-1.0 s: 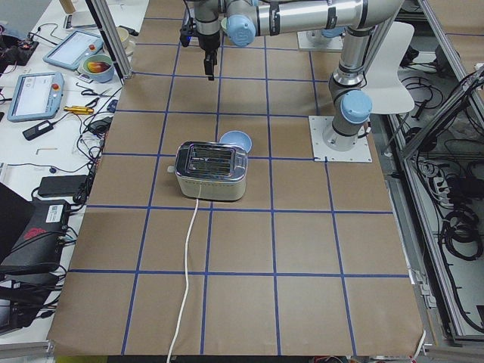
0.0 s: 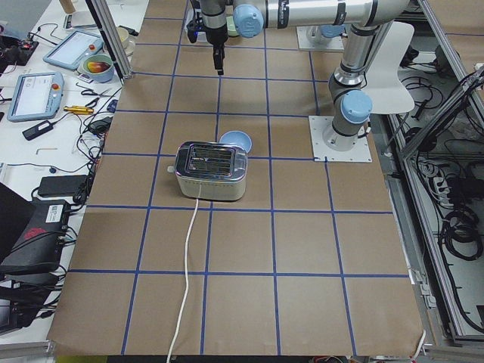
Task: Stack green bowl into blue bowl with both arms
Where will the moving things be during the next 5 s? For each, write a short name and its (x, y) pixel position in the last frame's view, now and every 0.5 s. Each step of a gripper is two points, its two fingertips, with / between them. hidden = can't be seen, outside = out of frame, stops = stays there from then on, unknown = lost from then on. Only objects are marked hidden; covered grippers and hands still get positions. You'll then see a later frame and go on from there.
blue bowl: (235, 143) (235, 143) (235, 143) (235, 141) (235, 135) (230, 114) (225, 93) (219, 72) stops
green bowl: (233, 26) (233, 26) (233, 26) (233, 26) (233, 26) hidden hidden hidden hidden hidden (222, 49)
left gripper: (221, 75)/(219, 72) (232, 121)/(231, 117) (239, 137)/(237, 133) (240, 138)/(238, 135) (236, 128)/(234, 125) (230, 107)/(229, 104) (225, 86)/(224, 83) (219, 65)/(219, 62) (207, 67)/(207, 64) (204, 70)/(204, 67) (208, 72)/(207, 68)

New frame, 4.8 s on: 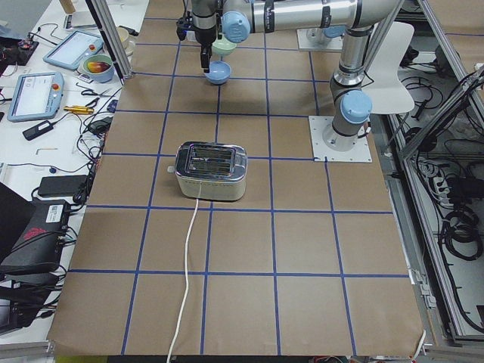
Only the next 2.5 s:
green bowl: (223, 45) (221, 54) (218, 64) (217, 69) stops
right gripper: (220, 39)/(219, 36) (219, 47)/(218, 44) (218, 55)/(217, 52) stops

